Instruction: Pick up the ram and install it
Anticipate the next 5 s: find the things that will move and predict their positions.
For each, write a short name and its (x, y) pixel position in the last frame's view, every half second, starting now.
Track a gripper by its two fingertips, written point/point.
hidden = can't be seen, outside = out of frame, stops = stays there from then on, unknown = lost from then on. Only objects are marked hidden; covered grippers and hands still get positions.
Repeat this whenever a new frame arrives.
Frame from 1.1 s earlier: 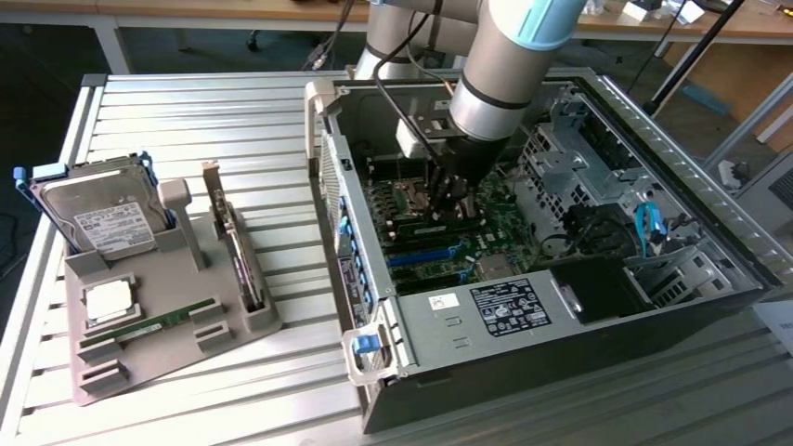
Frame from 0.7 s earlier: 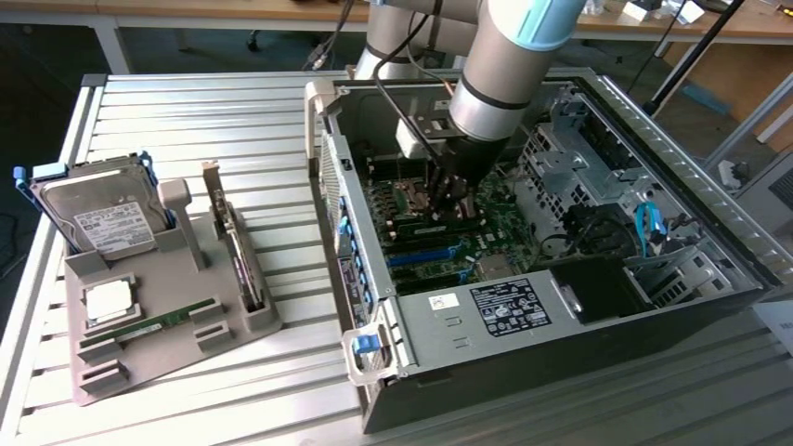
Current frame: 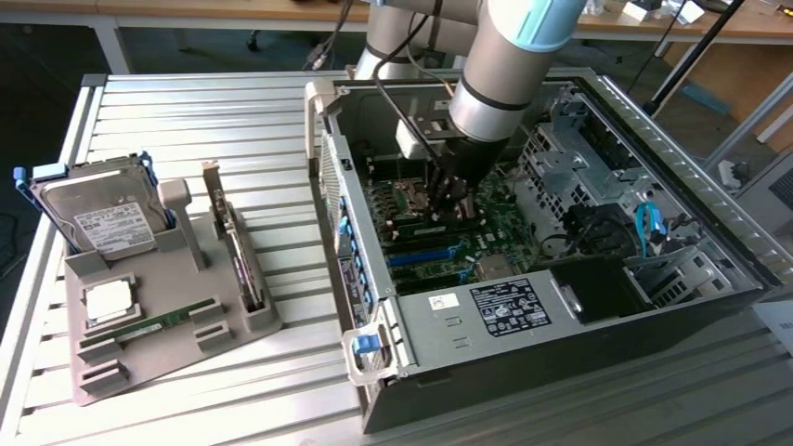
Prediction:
gripper: (434, 221)/(434, 222) (437, 212)/(437, 213) (440, 203)/(441, 205) (442, 197)/(443, 199) stops

